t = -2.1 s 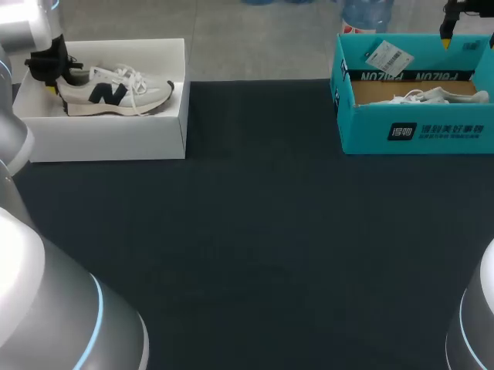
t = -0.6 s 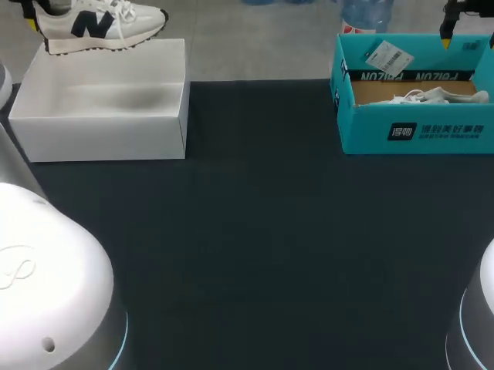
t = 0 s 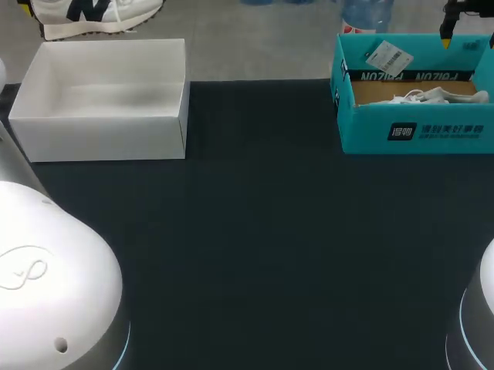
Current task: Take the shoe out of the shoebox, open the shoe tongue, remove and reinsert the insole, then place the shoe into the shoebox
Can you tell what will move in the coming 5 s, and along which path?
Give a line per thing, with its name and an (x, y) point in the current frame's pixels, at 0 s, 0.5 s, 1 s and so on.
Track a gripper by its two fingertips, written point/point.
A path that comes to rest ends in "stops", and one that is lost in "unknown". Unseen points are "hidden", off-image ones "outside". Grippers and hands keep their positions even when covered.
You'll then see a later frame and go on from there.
white sneaker with black N logo: (97, 10) (97, 10) (99, 12) (101, 15) (104, 19) (112, 33) (128, 53) (152, 80) (177, 101) (204, 122) (227, 140)
robot's left gripper: (40, 15)/(33, 14) (41, 15)/(33, 14) (36, 8)/(29, 7) (39, 15)/(32, 14) (40, 27)/(32, 27) (44, 41)/(35, 41) (58, 61)/(50, 61) (80, 84)/(72, 83) (106, 102)/(97, 101) (130, 125)/(122, 124) (154, 142)/(145, 141)

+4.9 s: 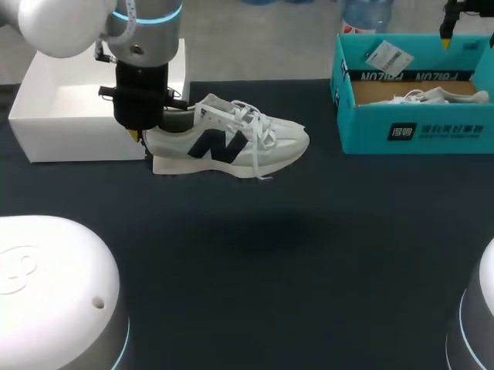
white sneaker with black N logo: (225, 139) (239, 143) (241, 164) (245, 193) (252, 216) (254, 219) stops
robot's left gripper: (149, 140)/(141, 139) (164, 144)/(155, 143) (167, 166)/(159, 165) (174, 198)/(166, 197) (185, 217)/(178, 217) (190, 224)/(180, 223) (202, 207)/(162, 209) (184, 180)/(143, 190) (180, 179)/(139, 193) (161, 175)/(126, 199) (156, 173)/(132, 206)

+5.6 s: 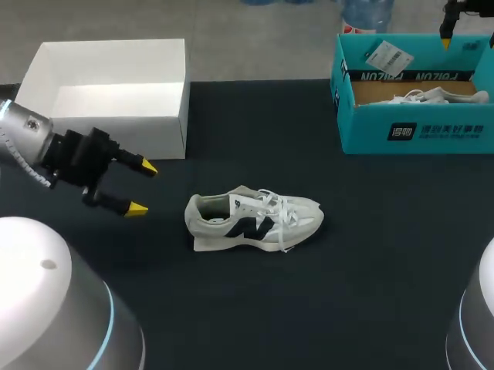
robot's left gripper: (154, 177)/(145, 210) (169, 194)/(170, 225) (181, 204)/(185, 235) (191, 209)/(195, 239) (199, 211)/(203, 242) (204, 211)/(208, 241) (208, 214)/(211, 240) stops
robot's right gripper: (447, 47)/(489, 46) (447, 47)/(489, 46) (447, 47)/(489, 46) (447, 47)/(489, 46) (447, 47)/(489, 46) (447, 47)/(489, 46) (447, 47)/(489, 46) (447, 47)/(489, 46) (447, 47)/(489, 46) (415, 54)/(456, 53) (377, 72)/(419, 73)

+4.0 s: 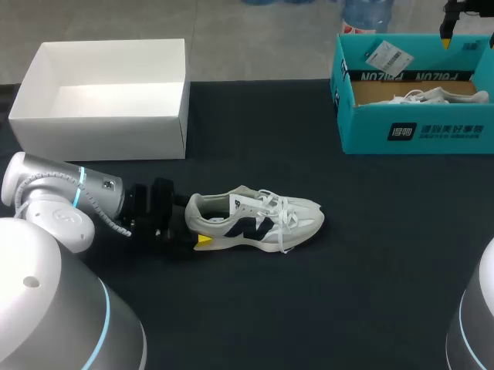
robot's right gripper: (447, 47)/(489, 46) (412, 55)/(453, 55) (375, 73)/(416, 74) (337, 105)/(380, 108) (334, 104)/(377, 106) (326, 116)/(369, 117) (294, 150)/(337, 151) (249, 162)/(292, 163) (223, 184)/(263, 180) (218, 203)/(257, 197) (225, 210)/(264, 203)

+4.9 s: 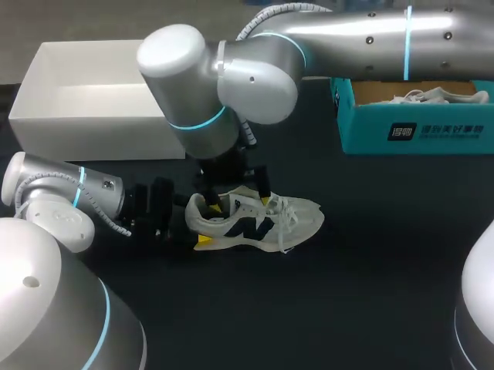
robot's right gripper: (223, 210)/(262, 204) (242, 208)/(262, 205) (256, 197)/(257, 197) (281, 196)/(282, 196) (296, 205)/(297, 205) (297, 213)/(303, 213) (273, 189)/(309, 185) (247, 169)/(286, 154) (242, 177)/(271, 152) (241, 176)/(255, 150) (246, 165)/(246, 162)

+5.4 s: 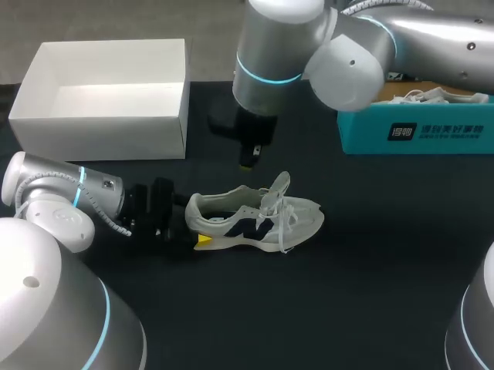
black insole with white logo: (256, 225) (256, 225) (256, 225) (256, 225) (256, 225) (256, 225) (256, 221) (255, 216) (255, 211) (246, 207) (234, 202)
robot's right gripper: (246, 167)/(246, 167) (236, 195)/(236, 195) (245, 200)/(245, 200) (243, 213)/(243, 213) (240, 219)/(241, 210) (238, 228)/(239, 221) (237, 224)/(237, 224) (241, 206)/(241, 206) (248, 201)/(248, 201) (243, 188)/(243, 188) (225, 185)/(225, 185)

